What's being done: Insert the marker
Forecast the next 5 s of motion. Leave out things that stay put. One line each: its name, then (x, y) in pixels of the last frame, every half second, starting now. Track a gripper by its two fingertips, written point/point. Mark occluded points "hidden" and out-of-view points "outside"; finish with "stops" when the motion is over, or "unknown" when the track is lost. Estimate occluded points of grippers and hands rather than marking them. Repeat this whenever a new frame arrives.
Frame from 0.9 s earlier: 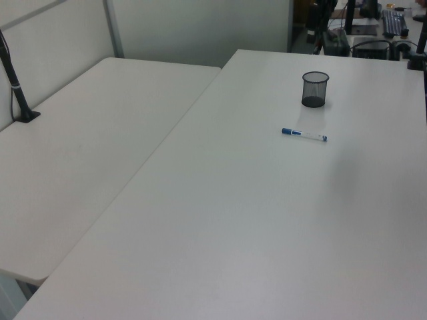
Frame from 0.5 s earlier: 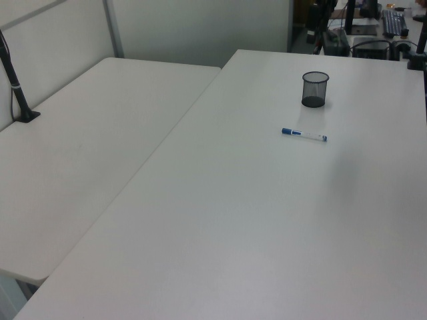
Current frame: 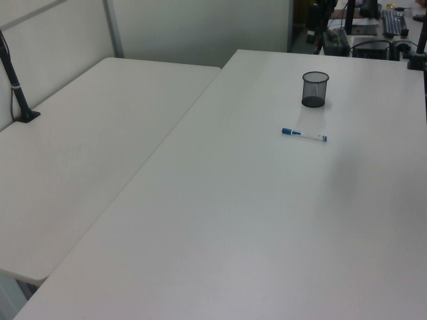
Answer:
blue and white marker: (304, 135) (304, 135) (304, 135) (304, 135) (304, 135) (304, 134) (303, 122) (302, 74) (307, 65) (311, 60) (313, 71)
gripper: (321, 31)/(310, 42) (322, 38)/(317, 50) (308, 71)/(298, 85) (301, 101)/(290, 116) (294, 117)/(283, 129) (291, 126)/(284, 134) (285, 125)/(283, 128) (289, 56)/(286, 58) (295, 31)/(291, 33) (300, 44)/(297, 46) (305, 59)/(301, 61)

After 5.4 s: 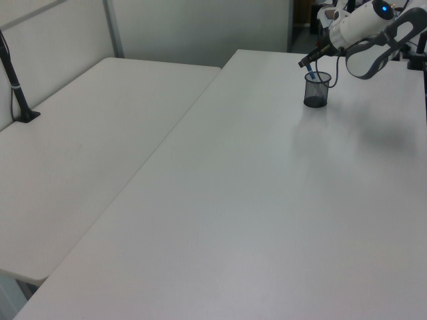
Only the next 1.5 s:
gripper: (307, 61)/(301, 65) (313, 42)/(296, 50) (316, 24)/(298, 32) (322, 40)/(306, 50)

